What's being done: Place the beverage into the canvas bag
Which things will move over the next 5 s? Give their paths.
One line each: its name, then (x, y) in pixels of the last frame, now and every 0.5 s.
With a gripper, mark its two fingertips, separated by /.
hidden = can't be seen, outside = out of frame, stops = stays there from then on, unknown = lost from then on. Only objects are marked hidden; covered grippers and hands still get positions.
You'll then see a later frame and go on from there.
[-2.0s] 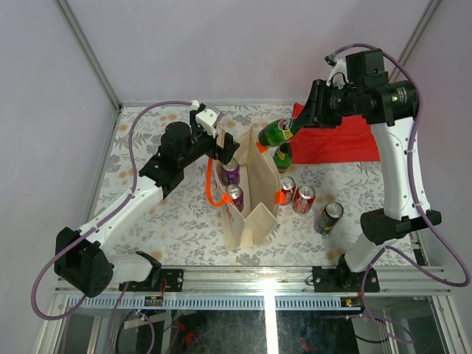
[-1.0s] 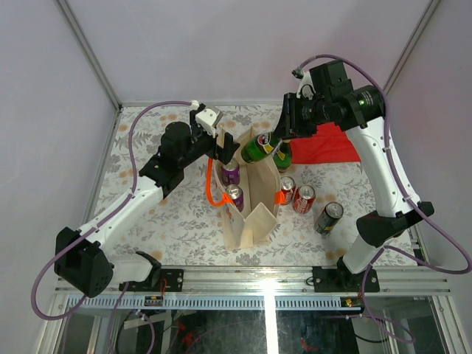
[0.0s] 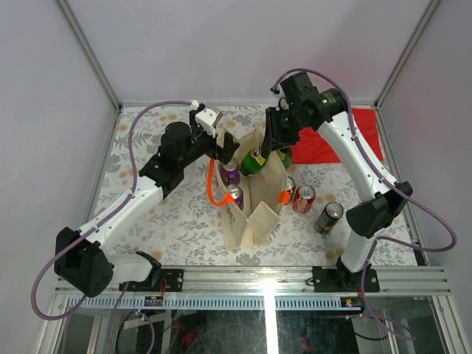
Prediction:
green glass bottle: (254, 160) (253, 164) (251, 166) (250, 168) (249, 171) (248, 175) (247, 175) (246, 176) (246, 174) (244, 180) (243, 180)
robot's right gripper: (263, 148)/(271, 148) (257, 155)/(265, 154) (251, 156)/(259, 155) (249, 158)/(257, 156) (248, 161)/(256, 158) (247, 166)/(254, 164) (246, 168)/(254, 166) (244, 171)/(255, 167) (241, 158)/(254, 155) (248, 140)/(264, 137) (247, 146)/(261, 143)

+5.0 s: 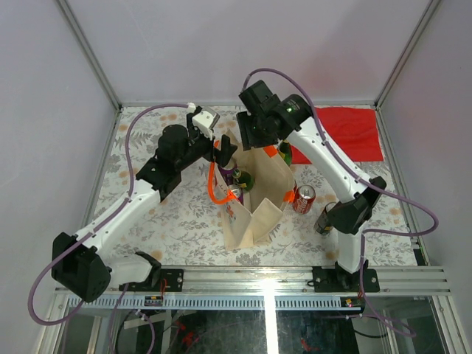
robot's left gripper: (215, 131)/(237, 146) (191, 130)/(215, 137) (167, 140)/(191, 138) stops
robot's right gripper: (245, 148)/(259, 145) (233, 167)/(247, 162) (232, 174)/(247, 169) (232, 177)/(245, 171) (237, 173)/(243, 170) (241, 167)/(249, 165) (242, 166)/(249, 164) (237, 167)/(244, 167) (241, 165)/(248, 164) stops

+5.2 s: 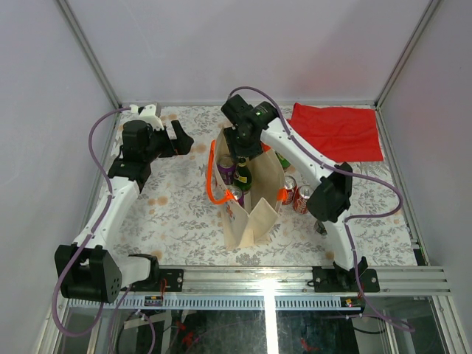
red soda can: (303, 199) (303, 199) (303, 199) (303, 199) (303, 199) (303, 199) (303, 199) (303, 194) (303, 170) (302, 145) (288, 153)
robot's right gripper: (236, 162)/(250, 158) (239, 135)/(256, 131) (297, 123)/(327, 125) (323, 153)/(344, 158) (298, 180)/(320, 182) (294, 190)/(317, 191) (295, 198)/(317, 199) (296, 198)/(315, 198) (298, 178)/(318, 179) (300, 145)/(321, 148) (274, 136)/(295, 137)

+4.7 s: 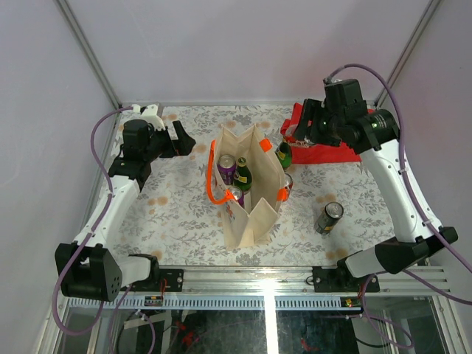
red soda can: (299, 136) (280, 164) (261, 193) (254, 195) (254, 195) (254, 195) (254, 195) (253, 192) (253, 189) (253, 193) (251, 196)
robot's right gripper: (295, 135)/(315, 139) (251, 148)/(272, 145) (253, 192)/(273, 187) (244, 193)/(263, 188) (245, 193)/(264, 187) (245, 196)/(262, 190) (244, 198)/(262, 191) (244, 194)/(262, 187) (243, 185)/(262, 178) (245, 195)/(262, 188) (242, 197)/(259, 190)

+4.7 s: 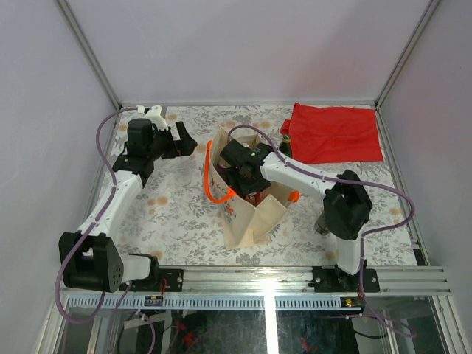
robot's left gripper: (174, 144)/(196, 142) (174, 144)/(196, 142) (174, 144)/(196, 142) (174, 144)/(196, 142) (172, 128)/(195, 130) (175, 127)/(198, 130) (182, 132)/(205, 138) (194, 158)/(213, 162) (208, 167)/(225, 170) (216, 168)/(217, 168) (211, 162)/(211, 162)
robot's right gripper: (242, 197)/(260, 190) (241, 197)/(260, 189) (233, 188)/(255, 179) (234, 181)/(256, 172) (243, 159)/(264, 153) (265, 170)/(290, 165) (279, 160)/(304, 157) (275, 166)/(298, 162) (277, 170)/(298, 167) (284, 169)/(284, 169) (277, 156)/(277, 156)

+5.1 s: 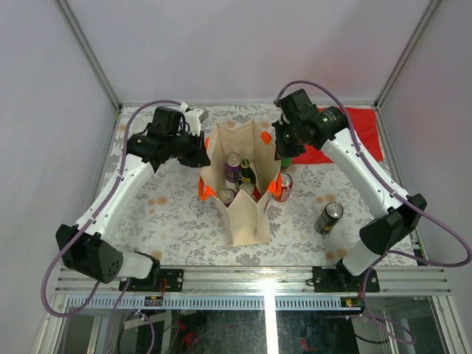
robot's left gripper: (210, 162)/(210, 162) (209, 163)/(209, 163) (201, 141)/(220, 149) (199, 115)/(221, 125) (200, 118)/(221, 128) (200, 120)/(221, 130) (200, 122)/(221, 132) stops
robot's right gripper: (277, 157)/(277, 157) (283, 162)/(283, 162) (276, 149)/(295, 147) (294, 129)/(315, 130) (294, 127)/(313, 129) (287, 134)/(305, 135) (310, 178)/(333, 181) (315, 201)/(342, 206) (315, 187)/(342, 193) (319, 199)/(346, 204) (319, 213)/(345, 218)

